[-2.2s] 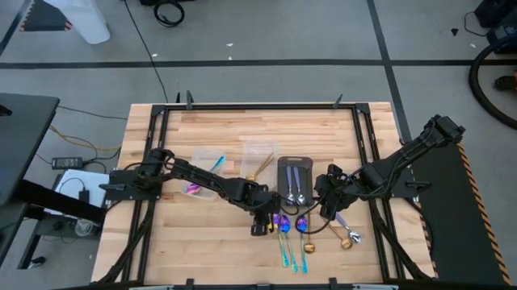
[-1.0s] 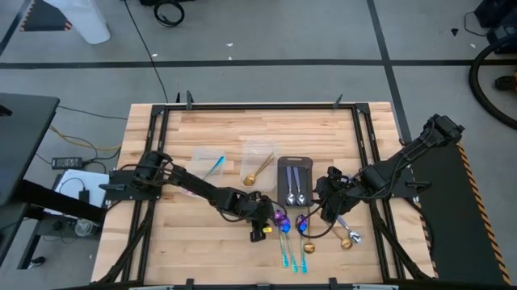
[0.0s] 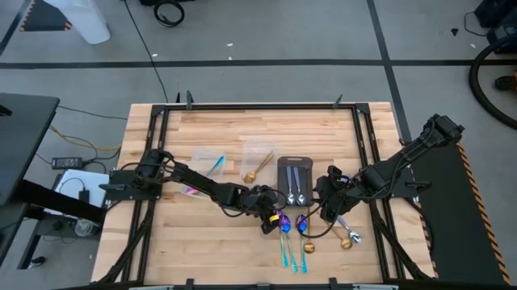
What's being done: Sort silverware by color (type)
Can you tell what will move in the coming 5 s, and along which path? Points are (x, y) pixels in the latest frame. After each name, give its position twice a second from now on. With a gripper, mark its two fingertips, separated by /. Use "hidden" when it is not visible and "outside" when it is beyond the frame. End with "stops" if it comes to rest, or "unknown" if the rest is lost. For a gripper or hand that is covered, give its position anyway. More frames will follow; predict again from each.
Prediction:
iridescent spoon with teal handle: (282, 238) (281, 238) (279, 238) (263, 235) (255, 229) (257, 224) (269, 204) (284, 180) (288, 175) stops
robot's left gripper: (275, 209)/(278, 216) (275, 211)/(276, 216) (276, 213)/(278, 216) (275, 213)/(275, 213) (268, 210)/(268, 210) (271, 208)/(271, 208) (282, 186)/(282, 186) (292, 174)/(292, 174) (295, 169)/(295, 169) (295, 167)/(295, 167) (291, 163)/(293, 169)
robot's right gripper: (311, 200)/(313, 191) (310, 201)/(311, 192) (309, 201)/(311, 192) (309, 201)/(310, 192) (309, 202)/(310, 192) (307, 201)/(309, 192) (300, 199)/(301, 189) (293, 193)/(295, 183) (287, 186)/(289, 176) (284, 181)/(284, 177) (284, 179)/(285, 179)

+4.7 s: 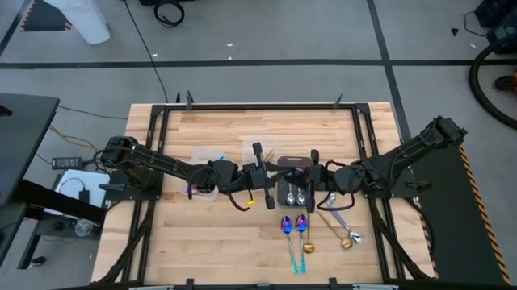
iridescent spoon with teal handle: (291, 175) (292, 175) (290, 172) (285, 173) (286, 175) (287, 176) (288, 178) (286, 170) (285, 166) (284, 166) (279, 167)
robot's left gripper: (295, 168)/(295, 168) (288, 167)/(290, 175) (278, 177)/(279, 184) (276, 189)/(274, 192) (283, 192)/(279, 191) (285, 191)/(282, 190) (286, 197)/(284, 196) (289, 199)/(286, 196) (291, 200)/(288, 198) (290, 198)/(290, 198) (288, 195)/(288, 195)

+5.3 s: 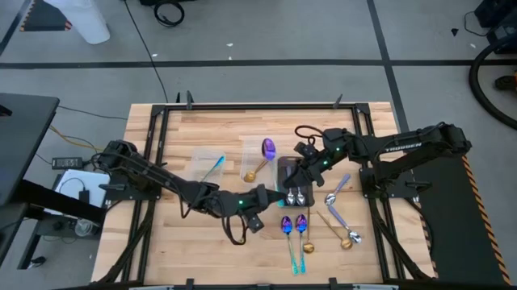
iridescent spoon with teal handle: (273, 168) (263, 172) hidden hidden (204, 176) stops
robot's left gripper: (285, 194)/(285, 194) (279, 191)/(279, 191) (263, 180)/(263, 180) (242, 176)/(242, 176) (231, 166)/(231, 166) (224, 160)/(224, 160) (220, 161)/(220, 161) (219, 161)/(219, 161) (217, 161)/(218, 162) (214, 161)/(220, 165) (234, 165)/(238, 173)

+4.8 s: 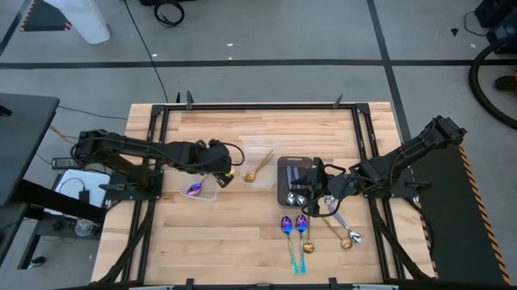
gold spoon: (337, 232) (337, 232) (337, 232) (337, 232) (337, 232) (337, 232) (337, 232) (337, 231) (337, 230) (335, 228) (321, 222)
robot's left gripper: (221, 161)/(226, 167) (246, 170)/(249, 178) (248, 173)/(251, 182) (248, 173)/(251, 182) (248, 173)/(251, 182) (248, 173)/(250, 182) (248, 173)/(250, 182) (246, 173)/(249, 182) (246, 174)/(249, 182) (246, 177)/(249, 185) (257, 184)/(258, 194)
robot's right gripper: (290, 190)/(291, 184) (291, 195)/(291, 189) (303, 211)/(303, 205) (322, 211)/(323, 205) (329, 222)/(331, 217) (338, 231)/(341, 226) (337, 241)/(339, 236) (337, 239)/(340, 234) (338, 236)/(340, 233) (339, 235)/(339, 234) (331, 234)/(331, 233)

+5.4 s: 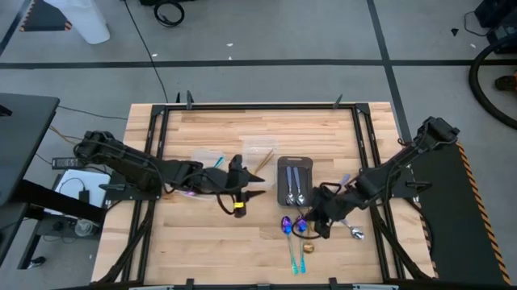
gold spoon: (309, 217) (290, 201) (280, 187) (277, 180) (276, 178) (265, 160) (261, 157) (260, 163) stops
robot's left gripper: (265, 182)/(266, 192) (269, 174)/(271, 184) (272, 170)/(274, 180) (281, 170)/(282, 180) (281, 173)/(281, 175) (274, 157)/(274, 157) (267, 149)/(268, 150) (261, 161)/(262, 162) (259, 162)/(260, 164) (266, 161)/(268, 166) (276, 176)/(277, 183)
robot's right gripper: (305, 219)/(305, 219) (284, 198)/(284, 198) (276, 184)/(277, 184) (274, 178)/(274, 178) (274, 178)/(274, 177) (277, 183)/(279, 176) (274, 200)/(276, 192) (276, 211)/(277, 203) (286, 220)/(286, 212) (299, 227)/(299, 219) (313, 224)/(314, 217)

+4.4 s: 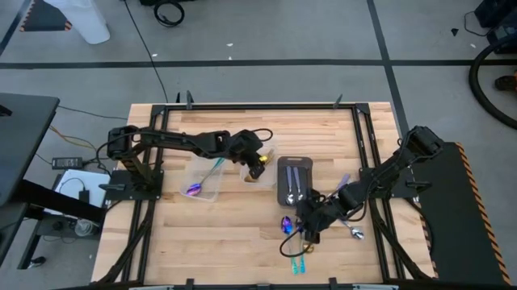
silver spoon with lavender handle: (347, 224) (347, 224) (347, 224) (347, 224) (347, 224) (339, 219) (330, 213) (320, 207) (308, 198) (296, 189) (292, 187)
robot's left gripper: (263, 159)/(266, 164) (275, 172)/(276, 178) (277, 199)/(274, 207) (281, 205)/(278, 213) (275, 210)/(272, 218) (273, 218)/(269, 226) stops
robot's right gripper: (296, 224)/(297, 216) (311, 224)/(311, 217) (320, 229)/(321, 222) (338, 219)/(341, 212) (339, 219)/(341, 213) (339, 219)/(341, 216) (335, 217)/(336, 214) (317, 205)/(318, 202) (300, 185)/(301, 182) (288, 182)/(289, 178) (285, 179)/(286, 176)

